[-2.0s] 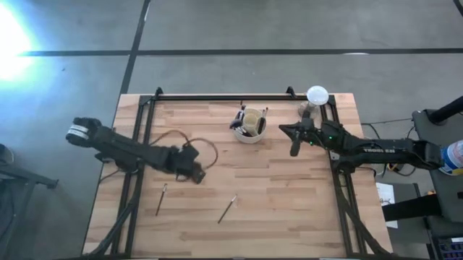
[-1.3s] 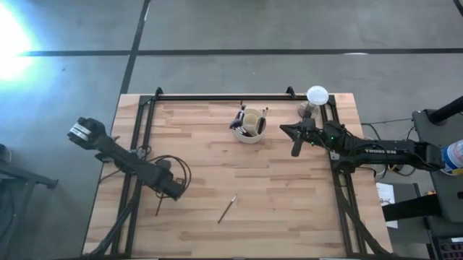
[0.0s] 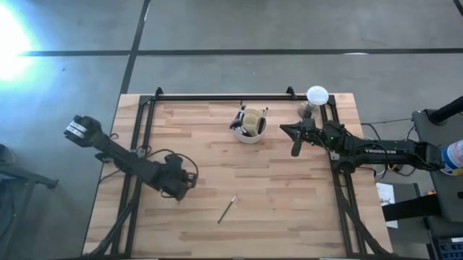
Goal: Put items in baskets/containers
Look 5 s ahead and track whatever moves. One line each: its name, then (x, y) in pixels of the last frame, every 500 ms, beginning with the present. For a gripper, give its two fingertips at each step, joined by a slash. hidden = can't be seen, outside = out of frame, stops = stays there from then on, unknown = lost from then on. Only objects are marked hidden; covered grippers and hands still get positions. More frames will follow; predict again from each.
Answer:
black pen with silver tip: (182, 188) (213, 167) (226, 124) (234, 102) (242, 112) (242, 116) stops
robot's left gripper: (187, 174)/(187, 174) (216, 154)/(216, 154) (228, 110)/(228, 110) (240, 88)/(240, 88) (248, 100)/(248, 100) (246, 108)/(246, 108) (243, 105)/(245, 107) (239, 104)/(240, 105) (234, 141)/(235, 143) (222, 185)/(224, 187) (228, 197)/(231, 199)

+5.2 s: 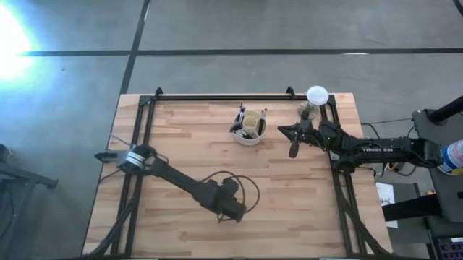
black pen with silver tip: (227, 209) (227, 209) (224, 207) hidden hidden hidden hidden (200, 179) (198, 174) (223, 162) (235, 159)
robot's left gripper: (230, 197)/(233, 199) (233, 195)/(237, 198) (233, 194)/(233, 194) (228, 185)/(228, 185) (225, 173)/(225, 173) (221, 168)/(224, 170) (213, 166)/(216, 168) (208, 165)/(212, 166) (208, 164)/(208, 164) (226, 151)/(226, 151) (240, 152)/(240, 152)
robot's right gripper: (278, 128)/(278, 128) (276, 132)/(276, 132) (275, 139)/(275, 139) (276, 144)/(276, 144) (276, 147)/(276, 147) (276, 148)/(276, 148) (276, 149)/(276, 149) (276, 149)/(276, 149) (276, 149)/(276, 149) (276, 150)/(276, 150) (267, 155)/(267, 152)

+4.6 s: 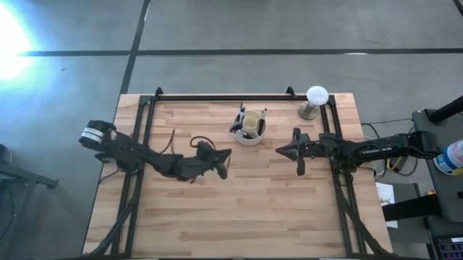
black pen with silver tip: (229, 160) (236, 159) (242, 159) (250, 143) (257, 127) (262, 116) (261, 120) stops
robot's left gripper: (231, 150)/(231, 150) (243, 152)/(243, 152) (245, 153)/(245, 153) (243, 148)/(243, 148) (229, 141)/(230, 142) (211, 132)/(211, 132) (202, 133)/(202, 133) (196, 135)/(196, 135) (193, 138)/(193, 138) (189, 136)/(189, 136) (181, 133)/(181, 133)
robot's right gripper: (276, 151)/(276, 151) (262, 157)/(262, 153) (244, 160)/(243, 152) (241, 155)/(241, 155) (254, 124)/(254, 124) (260, 110)/(260, 110) (258, 114)/(259, 113) (261, 114)/(263, 112) (274, 120)/(274, 120) (294, 126)/(294, 126) (299, 128)/(299, 128)

